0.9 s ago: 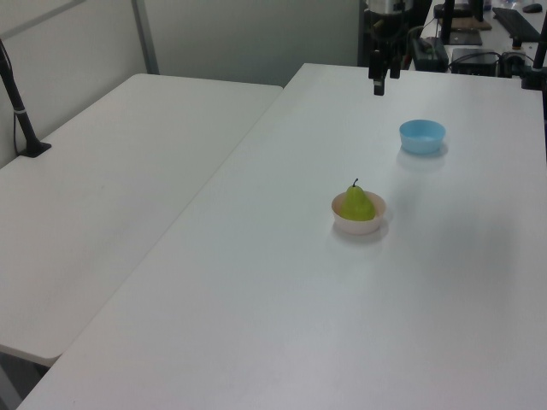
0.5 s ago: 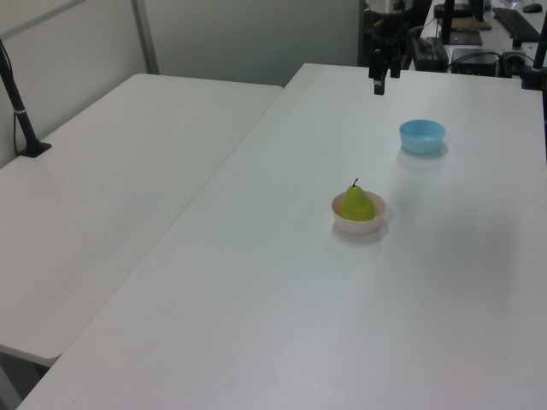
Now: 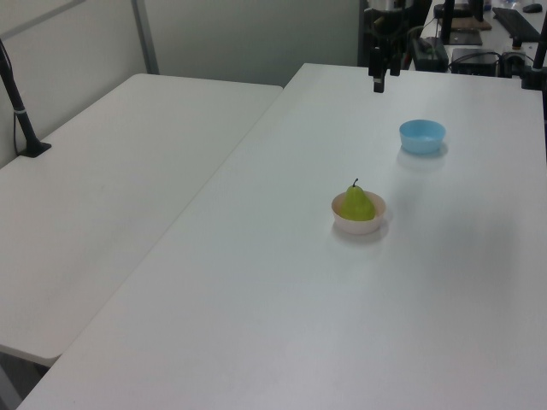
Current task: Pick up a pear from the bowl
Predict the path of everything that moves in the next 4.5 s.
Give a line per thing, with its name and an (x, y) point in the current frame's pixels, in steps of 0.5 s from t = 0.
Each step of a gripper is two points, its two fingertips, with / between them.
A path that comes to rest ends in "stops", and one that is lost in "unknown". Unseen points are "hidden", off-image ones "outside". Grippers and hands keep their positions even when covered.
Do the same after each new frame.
green pear: (357, 205) (357, 205) (357, 205) (357, 205) (357, 205) (356, 201) (359, 174) (367, 131) (372, 135) (367, 160)
gripper: (394, 77)/(379, 93) (389, 82)/(376, 98) (371, 114)/(363, 134) (362, 166)/(358, 189) (357, 192)/(353, 215) (356, 199)/(354, 216) (362, 165)/(359, 181) (371, 119)/(365, 131) (374, 130)/(368, 142) (369, 153)/(363, 166)

